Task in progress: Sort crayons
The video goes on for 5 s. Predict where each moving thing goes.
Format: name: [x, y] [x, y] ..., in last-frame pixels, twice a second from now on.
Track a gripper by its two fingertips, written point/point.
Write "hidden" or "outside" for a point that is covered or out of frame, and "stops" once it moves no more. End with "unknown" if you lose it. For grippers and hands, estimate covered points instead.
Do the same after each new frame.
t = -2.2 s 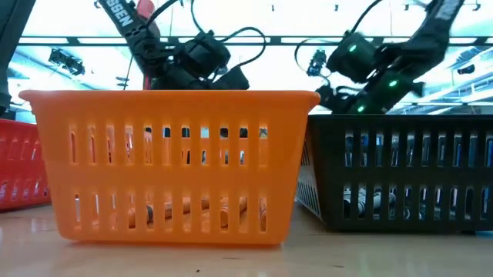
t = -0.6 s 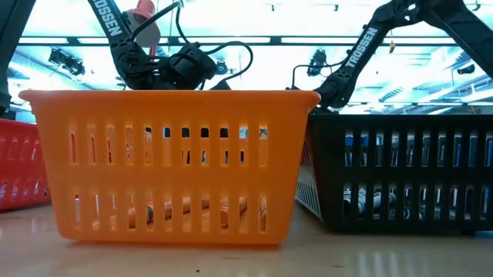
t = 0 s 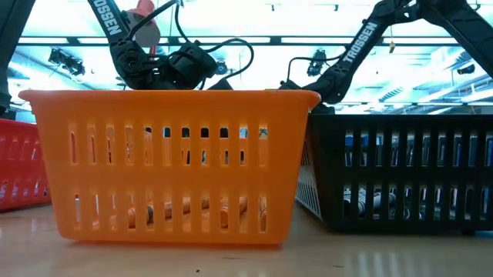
robot's right gripper: [274, 173]/[280, 172] [268, 168]/[274, 168] [272, 178]/[278, 178] [280, 158]/[284, 157] [310, 169]/[309, 165] [326, 171]/[320, 168] [314, 174]/[308, 171] [326, 182]/[319, 179] [327, 183]/[325, 183] [322, 177]/[321, 177] [316, 157]/[315, 158]

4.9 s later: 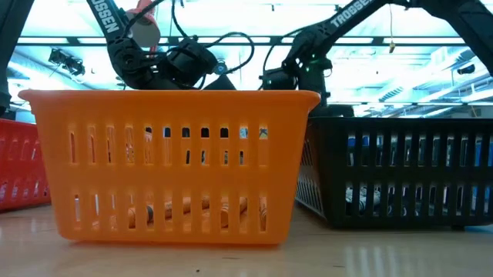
red crayon: hidden hidden hidden [237, 8] hidden [236, 8] [235, 12] [202, 37] [143, 52] [69, 57] hidden
robot's left gripper: [252, 156]/[251, 155] [250, 141]/[249, 142] [265, 80]/[264, 77] [256, 28]/[256, 23] [258, 5]/outside [261, 5]/[261, 4] [264, 16]/[264, 15] [240, 51]/[240, 50] [153, 67]/[152, 64] [57, 75]/[56, 70] outside
robot's right gripper: [318, 163]/[317, 163] [276, 108]/[276, 109] [242, 29]/[241, 30] outside outside outside outside [309, 32]/[305, 40] [322, 106]/[324, 105] [311, 106]/[313, 106] [309, 104]/[309, 104]

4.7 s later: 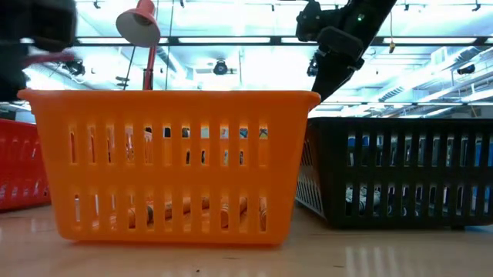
robot's left gripper: [17, 83]/[17, 78] outside outside [131, 121]/[131, 111] [174, 115]/[175, 110] [187, 110]/[187, 107] [187, 109]/[187, 106] [190, 105]/[190, 102] stops
robot's right gripper: [310, 105]/[311, 105] [307, 103]/[307, 103] [306, 102]/[306, 103] [313, 129]/[311, 128] [338, 178]/[339, 177] [331, 179]/[336, 179] [336, 185]/[342, 184] [351, 189]/[357, 187] [347, 181]/[356, 182] [333, 177]/[344, 179] [337, 198]/[350, 198]

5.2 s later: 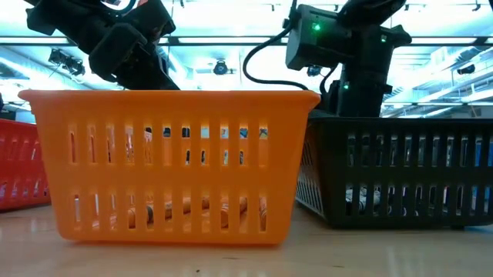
gray crayon: hidden hidden hidden hidden [215, 25] [214, 24] [213, 23] [213, 19] [214, 13] [215, 11] [216, 9]
robot's left gripper: [191, 103]/[190, 103] [196, 102]/[193, 103] [199, 105]/[197, 103] [212, 82]/[210, 78] [218, 58]/[216, 51] [228, 37]/[227, 28] [227, 35]/[227, 33] [227, 40]/[227, 38] [229, 26]/[228, 24] [230, 19]/[230, 16] [231, 39]/[231, 30]
robot's right gripper: [338, 195]/[348, 195] [339, 191]/[340, 191] [314, 155]/[315, 155] [232, 64]/[233, 65] [213, 22]/[214, 23] [209, 9]/[209, 10] [210, 12]/[213, 17] [224, 16]/[227, 23] [207, 5]/[213, 17] [208, 6]/[210, 10] [209, 11]/[211, 14]

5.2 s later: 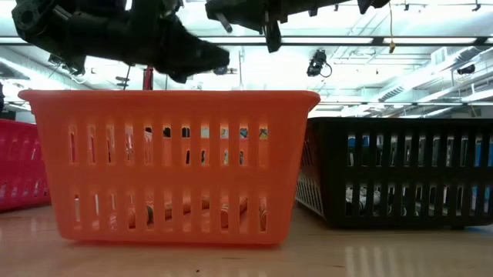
gray crayon: [216, 9] [245, 9] [284, 52] [317, 86] hidden hidden hidden hidden hidden hidden hidden
robot's left gripper: [230, 57]/[229, 50] [225, 81]/[224, 77] [225, 81]/[224, 77] [225, 81]/[224, 77] [227, 73]/[227, 68] [226, 75]/[226, 71] [226, 78]/[225, 74] [225, 79]/[225, 75] stops
robot's right gripper: [209, 8]/[210, 12] [230, 5]/[231, 13] [322, 87]/[326, 94] [337, 94]/[333, 97] [354, 145]/[346, 144] [358, 163]/[342, 158] [296, 133]/[292, 130] [299, 151]/[304, 152] [303, 163]/[316, 164] [316, 187]/[329, 186] [322, 193]/[327, 192]

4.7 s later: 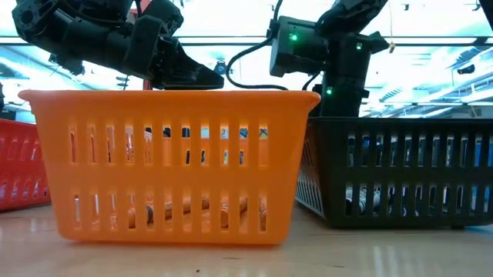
black crayon: hidden hidden hidden hidden hidden [328, 110] [353, 138] hidden hidden hidden hidden
robot's left gripper: [224, 83]/[224, 79] [224, 83]/[224, 79] [224, 82]/[224, 79] [224, 83]/[223, 80] [224, 83]/[223, 80] [225, 81]/[224, 77] [225, 81]/[224, 77] [225, 81]/[224, 78] [224, 82]/[224, 79] [224, 83]/[223, 80] [221, 92]/[220, 90]
robot's right gripper: [319, 192]/[331, 191] [324, 193]/[324, 193] [312, 170]/[313, 170] [316, 145]/[316, 145] [324, 111]/[322, 111] [337, 100]/[333, 100] [350, 145]/[346, 144] [347, 152]/[332, 147] [291, 125]/[285, 120] [271, 143]/[276, 143] [290, 163]/[301, 162]

